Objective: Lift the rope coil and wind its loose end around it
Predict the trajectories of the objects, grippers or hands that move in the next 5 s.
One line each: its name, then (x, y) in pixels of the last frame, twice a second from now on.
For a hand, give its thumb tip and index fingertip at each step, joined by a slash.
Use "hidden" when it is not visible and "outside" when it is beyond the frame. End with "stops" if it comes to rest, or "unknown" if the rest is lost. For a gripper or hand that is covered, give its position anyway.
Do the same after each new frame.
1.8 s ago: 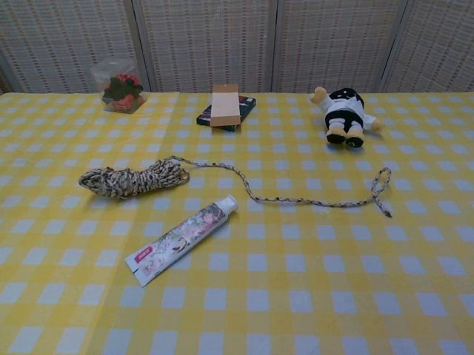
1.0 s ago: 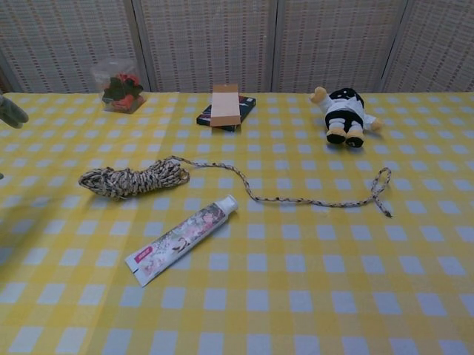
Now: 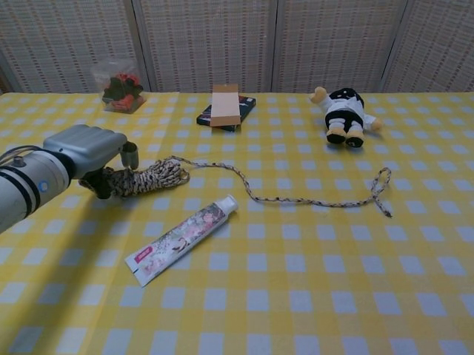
speckled rope coil: (147, 180) (147, 180) (147, 180) (146, 176) (142, 151) (134, 110) (132, 78) (136, 74) (141, 78) (143, 83) (140, 89)
left hand: (113, 192)/(133, 169) (144, 203)/(130, 186) (137, 201)/(130, 184) (136, 193)/(127, 181) (143, 165)/(129, 151) (143, 121)/(127, 105) (146, 90)/(130, 70) (153, 87)/(138, 64) (161, 93)/(146, 67) (164, 99)/(148, 72) (161, 104)/(145, 77)
right hand: outside outside outside outside outside outside (473, 121)/(467, 103) (419, 133)/(412, 118) (361, 148)/(362, 135) (345, 161)/(342, 150) (338, 169)/(333, 160)

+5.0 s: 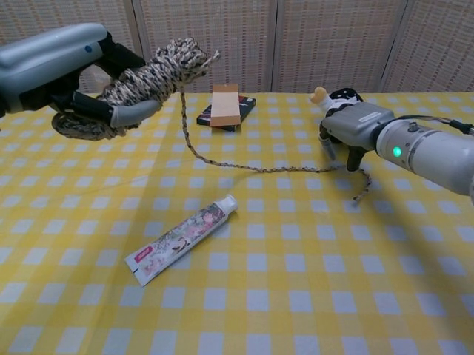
speckled rope coil: (140, 89) (135, 96) (133, 101) (132, 105) (125, 78) (129, 61) (163, 68) (204, 72) (210, 48) (166, 16) (144, 1)
left hand: (161, 104)/(145, 77) (155, 111)/(140, 84) (153, 115)/(138, 88) (152, 118)/(137, 92) (142, 88)/(126, 66) (145, 69)/(128, 51) (178, 78)/(160, 59) (219, 86)/(202, 60) (233, 54)/(212, 31) (195, 4)/(170, 0) (161, 0)/(136, 0)
right hand: (338, 169)/(333, 160) (330, 172)/(327, 163) (330, 171)/(328, 164) (330, 171)/(329, 166) (313, 150)/(312, 145) (280, 107)/(280, 101) (234, 41)/(235, 34) outside outside (272, 53)/(272, 47) (294, 126)/(294, 121)

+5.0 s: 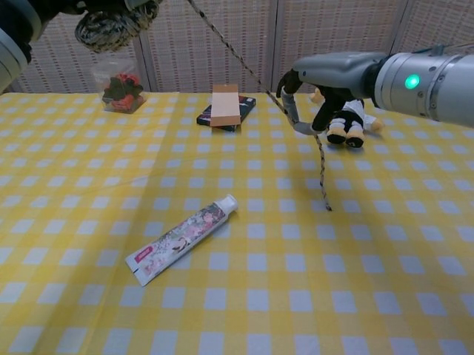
speckled rope coil: (144, 1) (133, 9) (147, 45) (175, 79) (200, 87) (213, 71) (208, 46) (200, 43) (192, 30) (184, 17) (179, 11)
left hand: (161, 0)/(136, 0) (158, 3)/(134, 0) (165, 52)/(146, 35) (191, 92)/(174, 69) (218, 102)/(200, 78) (232, 84)/(212, 60) (223, 59)/(201, 32) (213, 55)/(192, 28) (207, 41)/(184, 16) (202, 24)/(177, 2) (198, 18)/(173, 0)
right hand: (294, 126)/(294, 121) (287, 144)/(287, 139) (228, 74)/(228, 67) (184, 22)/(185, 15) (168, 17)/(171, 9) (177, 19)/(179, 11) (208, 26)/(208, 17) (223, 29)/(222, 20) (228, 38)/(227, 29) (229, 62)/(229, 55) (230, 91)/(231, 84)

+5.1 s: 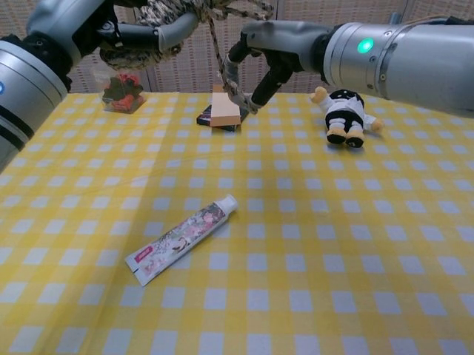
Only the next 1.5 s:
speckled rope coil: (179, 10) (173, 10) (148, 14) (121, 17)
left hand: (197, 17)/(172, 0) (192, 18)/(167, 0) (169, 18)/(144, 0) (142, 20)/(119, 1)
right hand: (230, 97)/(231, 90) (254, 118)/(224, 50) (338, 101)/(303, 21) outside

